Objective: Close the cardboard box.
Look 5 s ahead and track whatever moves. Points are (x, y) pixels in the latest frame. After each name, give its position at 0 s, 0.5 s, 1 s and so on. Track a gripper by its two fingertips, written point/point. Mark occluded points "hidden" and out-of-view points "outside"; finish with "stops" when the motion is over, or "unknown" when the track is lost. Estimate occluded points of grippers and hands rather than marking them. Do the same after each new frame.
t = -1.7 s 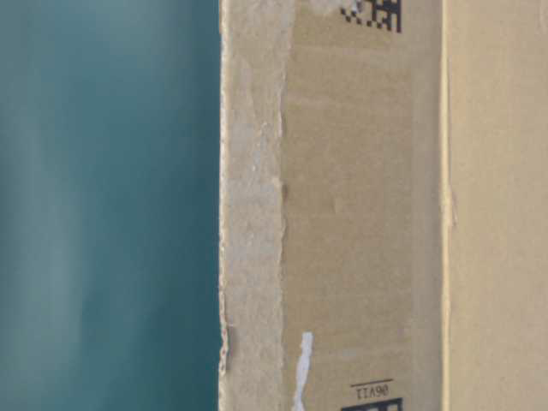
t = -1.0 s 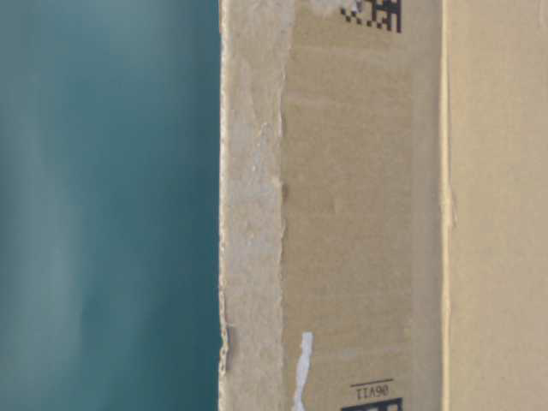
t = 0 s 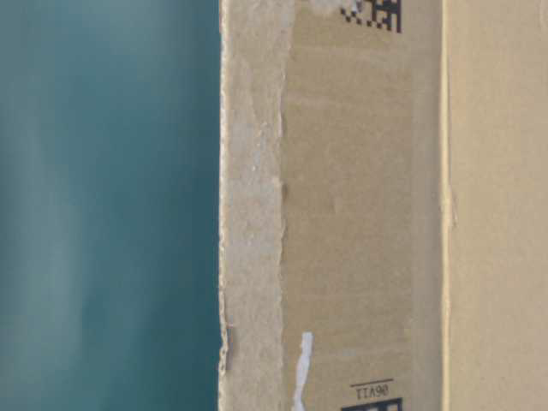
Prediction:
left gripper: outside (300, 351)/(300, 351) (313, 338)/(313, 338) (285, 283)/(285, 283) (294, 230)/(294, 230) (349, 233)/(349, 233) (362, 235)/(362, 235) (366, 234)/(366, 234) stops
right gripper: outside (308, 73)/(308, 73) (332, 94)/(332, 94) (349, 110)/(349, 110) (351, 111)/(351, 111) (351, 111)/(351, 111) outside outside outside outside outside

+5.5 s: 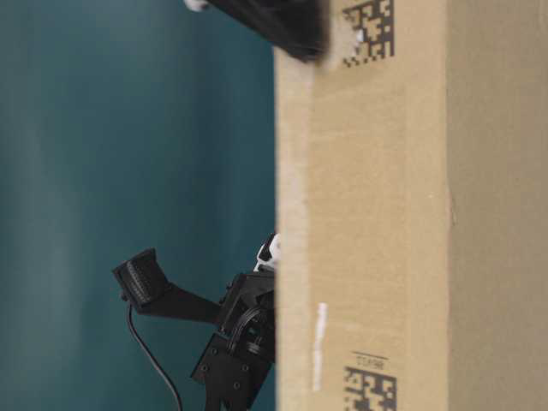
cardboard box: (412, 205) (413, 207) (414, 209) (414, 210) (414, 210) (414, 210) (422, 209) (434, 208) (446, 207) stops
left gripper: (370, 233)/(370, 233) (303, 219)/(305, 221) (236, 205)/(241, 209) (185, 202)/(190, 207) (209, 225)/(213, 230) (247, 228)/(249, 233) (285, 233)/(287, 239) (323, 240)/(326, 246) (361, 247)/(364, 253) stops
right gripper: (307, 60)/(319, 57) (334, 65)/(346, 61) (361, 70)/(373, 66) (383, 75)/(394, 70) (381, 79)/(392, 73) (379, 81)/(391, 75) (378, 82)/(390, 76) (377, 82)/(390, 76) (377, 82)/(390, 76) (365, 91)/(376, 85) (361, 89)/(372, 84)

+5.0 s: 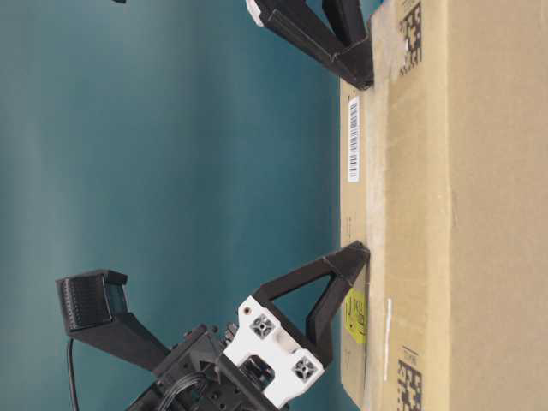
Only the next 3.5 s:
left gripper: (362, 243)/(368, 251) (341, 267)/(351, 276) (328, 338)/(344, 345) (349, 359)/(364, 366) (368, 360)/(382, 368) stops

